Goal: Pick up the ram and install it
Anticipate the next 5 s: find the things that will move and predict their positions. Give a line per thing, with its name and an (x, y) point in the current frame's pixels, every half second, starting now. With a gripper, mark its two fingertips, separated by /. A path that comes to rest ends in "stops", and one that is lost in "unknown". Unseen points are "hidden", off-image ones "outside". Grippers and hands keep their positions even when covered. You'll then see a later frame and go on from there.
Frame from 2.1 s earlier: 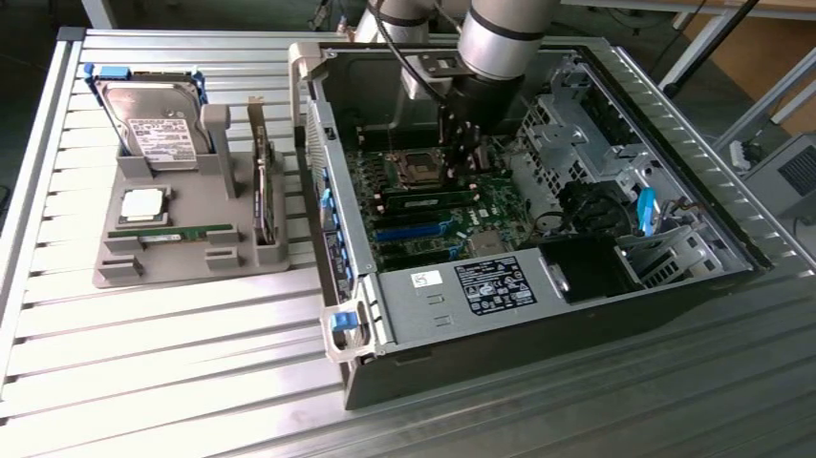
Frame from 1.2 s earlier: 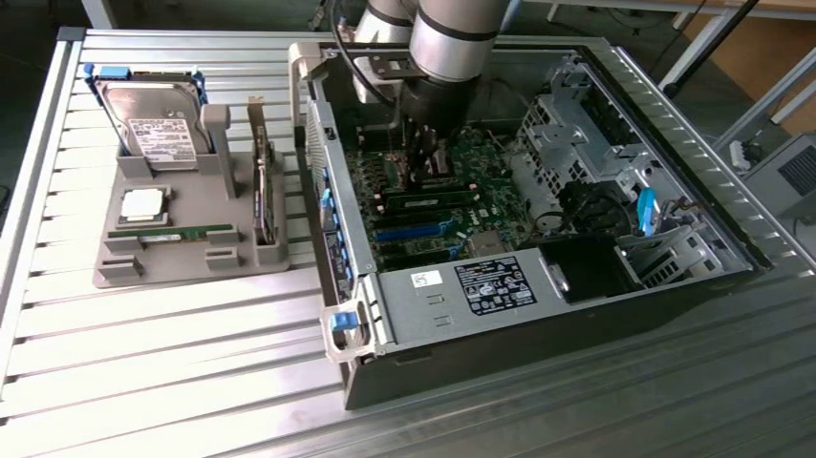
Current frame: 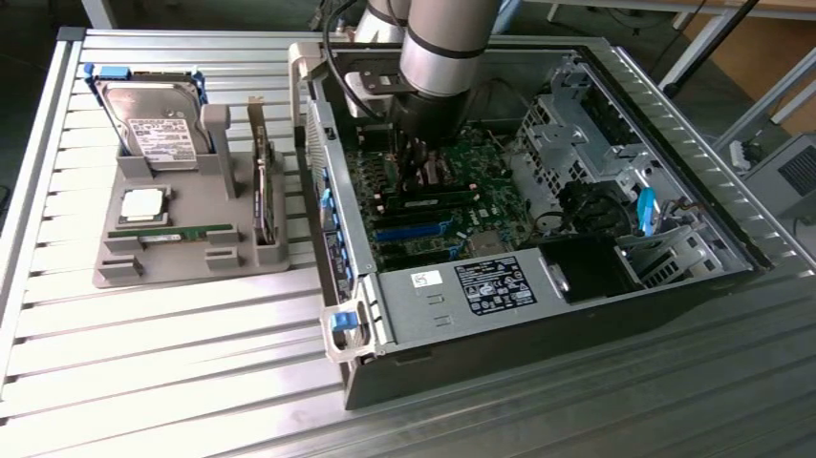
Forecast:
gripper: (404, 195)/(404, 195) (403, 198)/(403, 198) (405, 197)/(405, 197) (418, 194)/(418, 194) (435, 188)/(435, 188) (449, 175)/(449, 175) (463, 150)/(463, 150) (478, 113)/(478, 113) (481, 108)/(481, 108) (502, 107)/(502, 107) (502, 107)/(502, 107)

